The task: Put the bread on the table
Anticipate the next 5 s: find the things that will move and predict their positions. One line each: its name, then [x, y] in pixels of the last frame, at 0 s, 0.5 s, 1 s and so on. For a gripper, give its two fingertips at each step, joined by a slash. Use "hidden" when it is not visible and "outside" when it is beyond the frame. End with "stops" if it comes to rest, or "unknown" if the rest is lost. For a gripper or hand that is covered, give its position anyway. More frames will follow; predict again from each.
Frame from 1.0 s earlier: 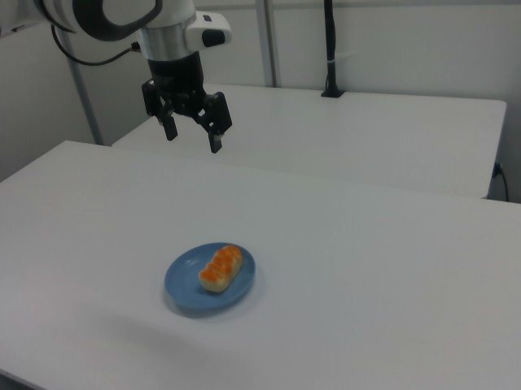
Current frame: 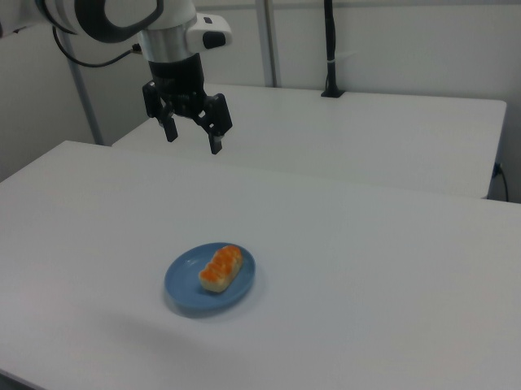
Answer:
orange-topped bread roll: [221, 269] [221, 269] [221, 269] [221, 269] [223, 270] [234, 265] [260, 251] [306, 261] [333, 280] [359, 298] [368, 305]
gripper: [217, 151]/[176, 140] [226, 188]/[184, 181] [230, 231]/[195, 221] [232, 255]/[200, 245] [235, 271]/[208, 262] [233, 272]/[216, 266] [268, 251]/[250, 246] [316, 262]/[296, 257] [374, 297]/[351, 292] [387, 300]/[345, 291] [380, 271]/[339, 260]

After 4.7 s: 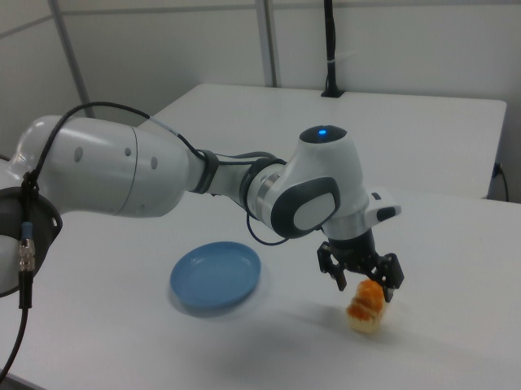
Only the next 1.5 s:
gripper: [389, 299]/[346, 289] [355, 251]/[316, 239] [256, 196]/[226, 182] [204, 167]/[174, 154]

